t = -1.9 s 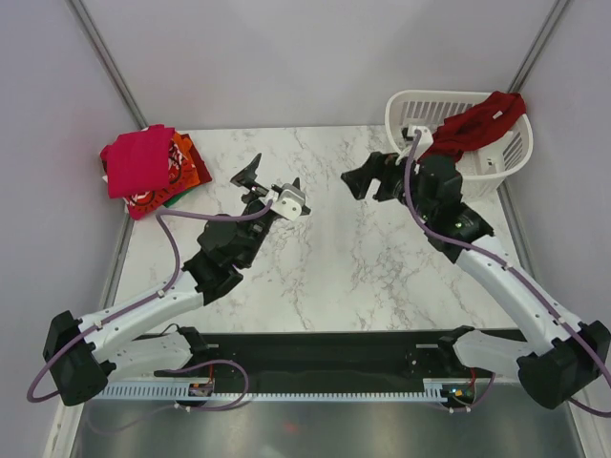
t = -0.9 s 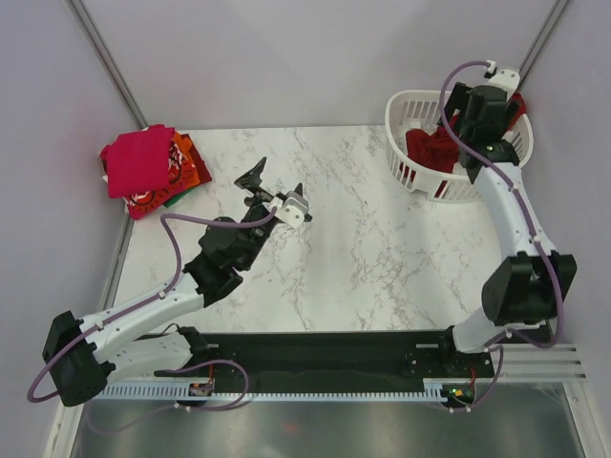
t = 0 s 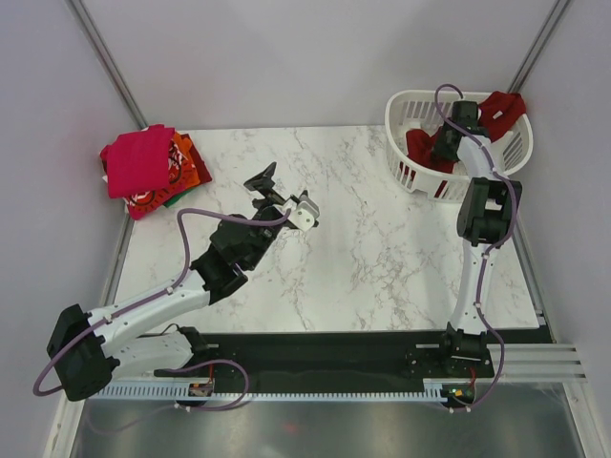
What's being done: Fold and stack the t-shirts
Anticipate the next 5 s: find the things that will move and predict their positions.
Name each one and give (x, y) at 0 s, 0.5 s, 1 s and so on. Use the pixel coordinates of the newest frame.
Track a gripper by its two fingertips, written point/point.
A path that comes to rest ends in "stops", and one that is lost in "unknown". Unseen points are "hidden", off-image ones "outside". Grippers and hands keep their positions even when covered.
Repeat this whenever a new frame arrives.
dark red t-shirt: (462, 136) (453, 118) (391, 29) (312, 187) (278, 256) stops
robot's left gripper: (277, 164)/(306, 191) (278, 165)/(307, 191) (257, 153)/(290, 175) (248, 188)/(284, 204) (252, 235)/(284, 246) (247, 240)/(272, 244) (242, 237)/(270, 240) (190, 235)/(223, 229) stops
robot's right gripper: (438, 151)/(449, 156) (445, 136)/(445, 136) outside (384, 238)/(413, 247) (370, 219)/(399, 225) (326, 237)/(352, 237) (304, 264)/(329, 258) (249, 282)/(271, 269) (262, 280)/(277, 271) (258, 277)/(277, 266) (264, 276)/(276, 269)

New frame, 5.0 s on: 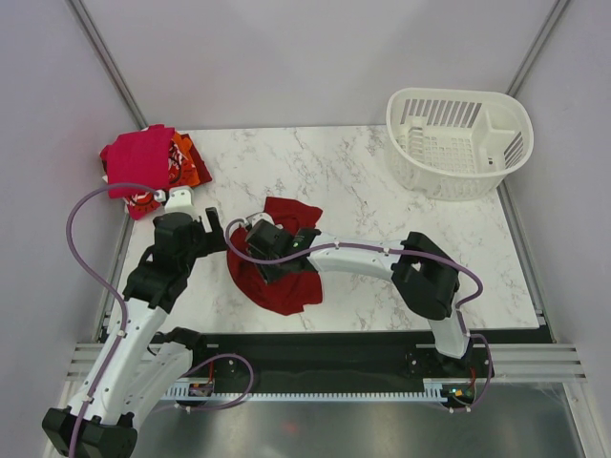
dark red t-shirt: (278, 256) (278, 256) (278, 256) (283, 242) (296, 251) (349, 245) (365, 244) (366, 244) (356, 238) (351, 229) (358, 259)
robot's left gripper: (188, 235)/(222, 229) (183, 235)/(217, 228) (182, 235)/(216, 228) (189, 234)/(220, 229) (259, 259)/(284, 267) (281, 289)/(307, 300) (307, 289)/(335, 303) (345, 299)/(352, 303) (334, 250)/(334, 250) (267, 222)/(267, 222) (239, 246)/(262, 258)
robot's right gripper: (264, 276)/(276, 269) (268, 280)/(277, 275) (273, 276)/(273, 276) (351, 156)/(351, 156) (388, 230)/(388, 230) (475, 180)/(475, 180) (463, 185)/(463, 185) (459, 183)/(459, 183) (461, 180)/(461, 180) (519, 142)/(519, 142) (481, 165)/(481, 165)

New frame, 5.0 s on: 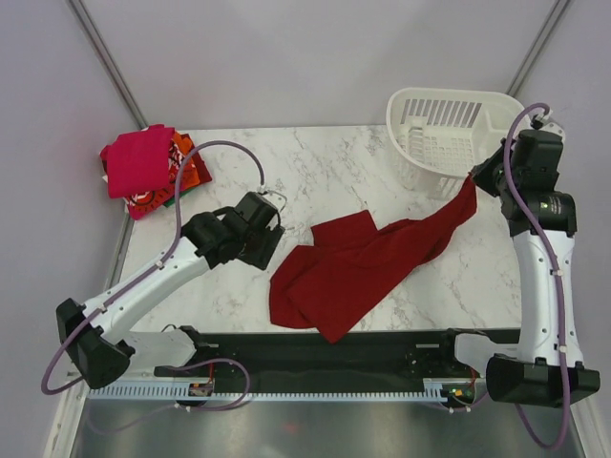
robot's left gripper: (245, 248)/(267, 259) (329, 313)/(346, 333) (333, 325)/(346, 343) (336, 325)/(345, 337) (333, 324)/(342, 335) (328, 326)/(335, 335) (330, 330)/(331, 330) (333, 317)/(337, 321) (327, 308)/(333, 314) (330, 325)/(339, 338) (331, 328)/(337, 335)
robot's right gripper: (478, 168)/(478, 168) (469, 174)/(469, 174) (467, 175)/(467, 175) (465, 176)/(465, 176) (465, 175)/(465, 175) (464, 175)/(464, 175) stops

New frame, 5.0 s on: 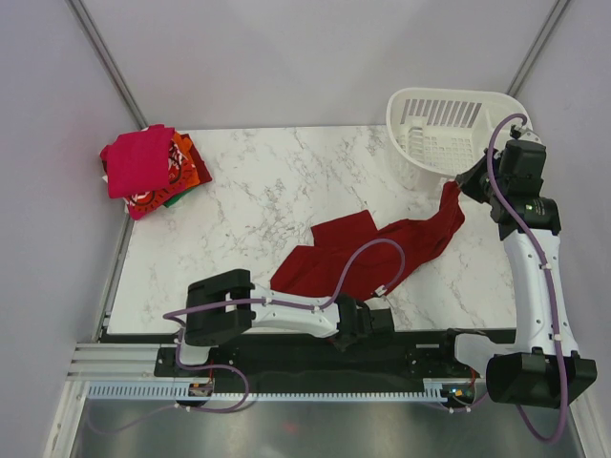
dark red t-shirt: (359, 261) (367, 257) (379, 255) (395, 256) (328, 240) (307, 235) (307, 235) (307, 235) (307, 235) (312, 227) (318, 219)
robot's left gripper: (332, 328)/(336, 334) (332, 311)/(332, 311) (226, 203)/(226, 203) (253, 195)/(253, 195) (212, 143)/(213, 143) (213, 136)/(244, 140) (234, 239)/(262, 242) (238, 280)/(268, 279) (239, 289)/(266, 286) (258, 276)/(258, 276) (241, 234)/(273, 236)
robot's right gripper: (460, 177)/(460, 177) (464, 171)/(464, 171) (588, 117)/(588, 117) (523, 61)/(523, 61) (380, 95)/(389, 101) (356, 130)/(385, 140) (372, 213)/(404, 218) (387, 256)/(418, 264) (390, 282)/(417, 295) (394, 278)/(394, 278) (378, 230)/(407, 242)

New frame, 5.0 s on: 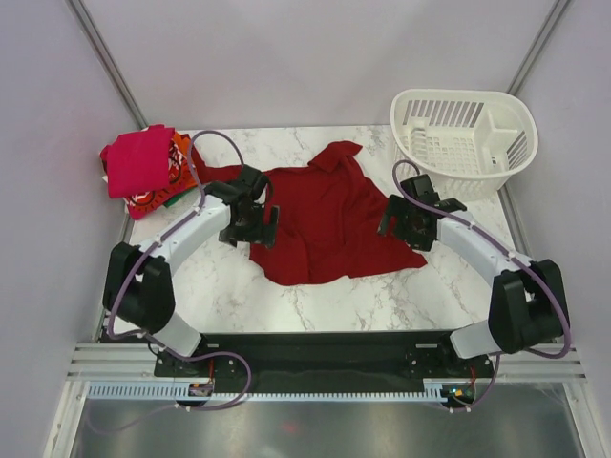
dark red t-shirt: (319, 219) (319, 219) (319, 219) (319, 219) (322, 217) (317, 218) (319, 219) (347, 222) (388, 280) (328, 248) (286, 226)
robot's left gripper: (238, 244)/(270, 247) (242, 268)/(274, 269) (257, 279)/(273, 279) (272, 266)/(273, 266) (272, 244)/(272, 244) (265, 257)/(265, 257) (254, 257)/(254, 257) (209, 205)/(209, 205) (189, 220)/(189, 220) (228, 147)/(249, 150) (212, 140)/(245, 139)
robot's right gripper: (381, 233)/(410, 245) (389, 258)/(419, 270) (386, 259)/(415, 269) (386, 258)/(415, 268) (384, 267)/(411, 277) (391, 257)/(393, 258) (407, 236)/(407, 236) (507, 172)/(507, 172) (589, 178)/(589, 178) (386, 74)/(407, 82) (352, 132)/(384, 138)

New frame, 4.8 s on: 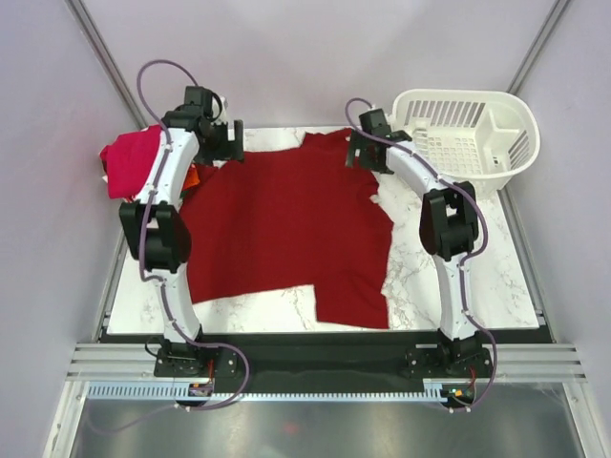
dark red t-shirt: (289, 229) (282, 222) (280, 220) (295, 228) (307, 235) (307, 235) (311, 235) (323, 240) (334, 246) stops
robot's left gripper: (215, 163)/(246, 160) (221, 186)/(252, 186) (219, 220)/(248, 219) (215, 226)/(244, 226) (213, 232)/(243, 232) (221, 230)/(247, 227) (235, 184)/(257, 180) (270, 169)/(289, 167) (270, 186)/(291, 190) (266, 187)/(283, 193) (270, 193)/(278, 196)
robot's right gripper: (355, 160)/(383, 166) (354, 116)/(384, 125) (323, 211)/(349, 215) (347, 232)/(373, 240) (399, 246)/(427, 260) (356, 231)/(385, 235) (347, 218)/(371, 225) (376, 223)/(398, 236) (386, 236)/(411, 249) stops

